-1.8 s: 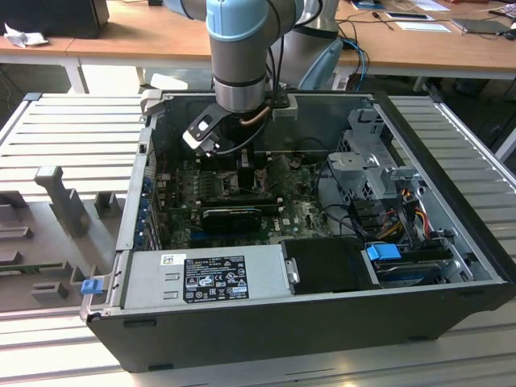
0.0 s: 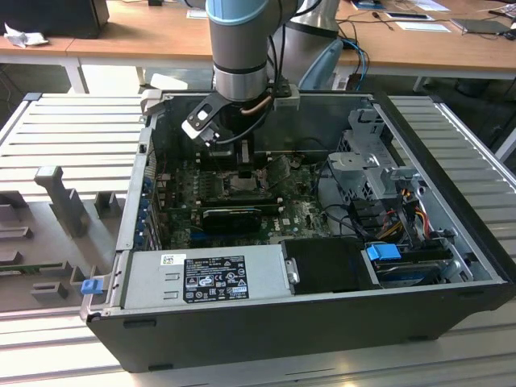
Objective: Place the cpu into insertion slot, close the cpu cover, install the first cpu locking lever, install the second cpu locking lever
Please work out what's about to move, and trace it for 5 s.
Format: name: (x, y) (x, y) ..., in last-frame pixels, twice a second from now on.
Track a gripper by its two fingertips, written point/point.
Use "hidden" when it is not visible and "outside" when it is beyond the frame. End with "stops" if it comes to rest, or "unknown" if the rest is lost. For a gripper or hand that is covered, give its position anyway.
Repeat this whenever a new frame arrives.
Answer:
gripper: (245, 178)/(245, 178) (250, 177)/(250, 177) (250, 174)/(250, 174) (253, 171)/(253, 171) (253, 169)/(253, 168) (255, 168)/(255, 167) (255, 166)/(255, 165) (258, 165)/(258, 165) (258, 160)/(258, 160) (260, 158)/(260, 158) (261, 154)/(261, 154)

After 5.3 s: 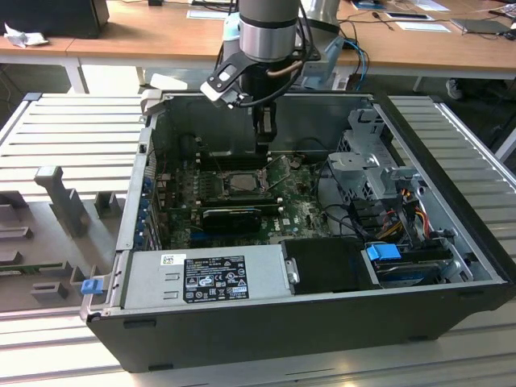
gripper: (262, 153)/(262, 153) (264, 150)/(264, 150) (268, 148)/(268, 148) (274, 148)/(274, 148) (280, 149)/(280, 149) (281, 154)/(281, 154) (284, 159)/(284, 159) (290, 161)/(290, 160) (296, 162)/(296, 162) (300, 165)/(300, 165) (298, 166)/(298, 166)

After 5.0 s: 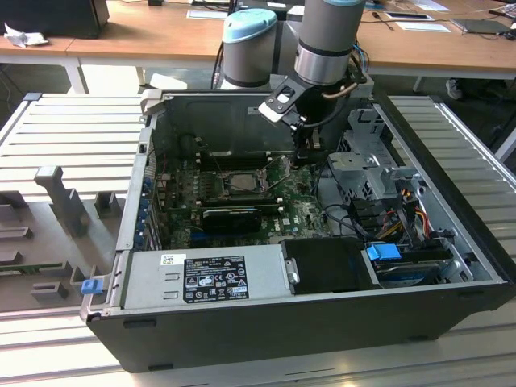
metal CPU socket cover: (276, 173) (271, 172) (267, 171) (264, 171) (262, 170) (259, 170) (249, 177) (244, 182) stops
gripper: (298, 166)/(298, 166) (295, 166)/(295, 166) (288, 166)/(288, 166) (283, 166)/(283, 166) (276, 166)/(276, 166) (268, 167)/(268, 166) (262, 171)/(262, 171) (260, 175)/(259, 175) (248, 176)/(248, 176) (243, 176)/(243, 176) (242, 176)/(242, 176)

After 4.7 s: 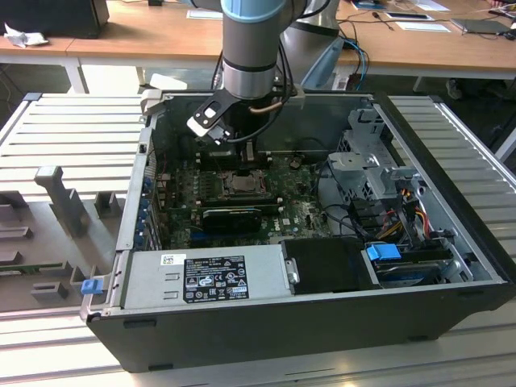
gripper: (243, 176)/(243, 176) (242, 175)/(242, 175) (242, 171)/(242, 171) (243, 165)/(243, 165) (243, 160)/(243, 160) (243, 156)/(243, 155) (243, 149)/(243, 149) stops

